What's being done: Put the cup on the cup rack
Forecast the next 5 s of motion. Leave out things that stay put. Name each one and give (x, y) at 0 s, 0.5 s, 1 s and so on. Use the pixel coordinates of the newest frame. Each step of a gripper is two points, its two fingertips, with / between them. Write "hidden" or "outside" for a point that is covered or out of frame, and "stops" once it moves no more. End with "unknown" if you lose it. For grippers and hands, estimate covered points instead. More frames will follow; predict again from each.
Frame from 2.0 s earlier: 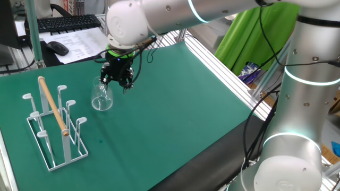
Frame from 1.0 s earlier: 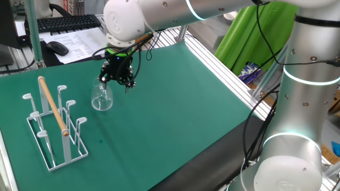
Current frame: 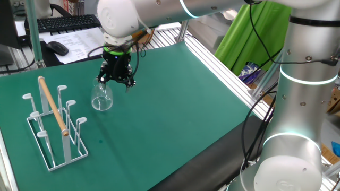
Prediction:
gripper: (105, 89)/(125, 91) (105, 89)/(125, 90) (103, 89)/(127, 90) (102, 88)/(127, 89) (100, 84)/(125, 86) (98, 82)/(123, 86) (97, 84)/(121, 89) (97, 85)/(121, 91) (96, 86)/(120, 92) (96, 84)/(118, 92) (94, 82)/(116, 89)

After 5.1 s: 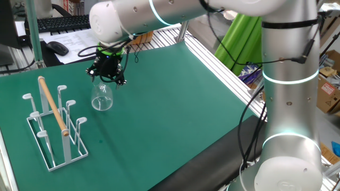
gripper: (93, 80)/(115, 88) (91, 79)/(114, 86) (93, 80)/(111, 85) (95, 81)/(109, 85) (96, 82)/(109, 85) (93, 81)/(111, 85) (93, 81)/(111, 84) (93, 82)/(112, 84) (91, 82)/(109, 85) (90, 83)/(108, 86) (89, 84)/(107, 87)

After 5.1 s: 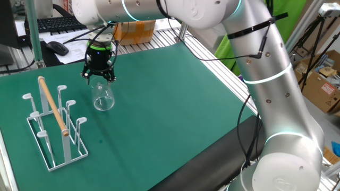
gripper: (89, 84)/(107, 87) (90, 86)/(106, 89) (90, 87)/(106, 89) (93, 88)/(102, 89) (95, 88)/(102, 89) (97, 88)/(99, 88) stops

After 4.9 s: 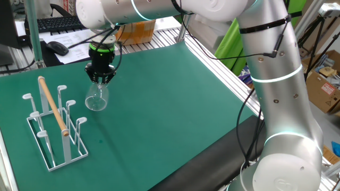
clear wine glass: (98, 95) (98, 95) (97, 93) (96, 92) (95, 91) (95, 89) (95, 89) (94, 88) stops
gripper: (98, 88)/(100, 88) (99, 88)/(101, 89) (98, 87)/(100, 88) (97, 86)/(99, 86) (95, 84)/(97, 84) (97, 82)/(99, 83) (97, 82)/(99, 83) (97, 82)/(99, 83) (97, 82)/(99, 83) (98, 80)/(100, 80) (99, 77)/(101, 78)

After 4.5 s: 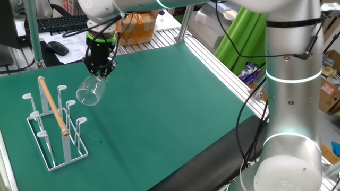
clear wine glass: (92, 89) (93, 87) (93, 84) (92, 84) (91, 86) (89, 89) (86, 91) (81, 91) (79, 91) (78, 91) (75, 92)
gripper: (97, 81)/(100, 81) (99, 77)/(101, 78) (100, 75)/(102, 76) (100, 75)/(102, 76) (100, 77)/(102, 78) (98, 80)/(100, 81) (96, 82)/(98, 83) (91, 81)/(93, 83) (90, 81)/(92, 83) (88, 81)/(90, 83) (87, 81)/(89, 83)

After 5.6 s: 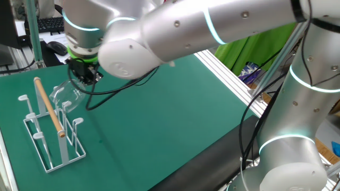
clear wine glass: (71, 94) (70, 95) (70, 96) (70, 96) (69, 97) (69, 97) (71, 100) (74, 103) stops
gripper: (82, 82)/(84, 84) (81, 83)/(83, 84) (82, 83)/(84, 84) (81, 83)/(83, 85) (80, 83)/(82, 85) (78, 84)/(80, 85) (75, 82)/(81, 86) (70, 79)/(85, 88) (71, 78)/(86, 86) (71, 75)/(87, 81) (74, 72)/(89, 77)

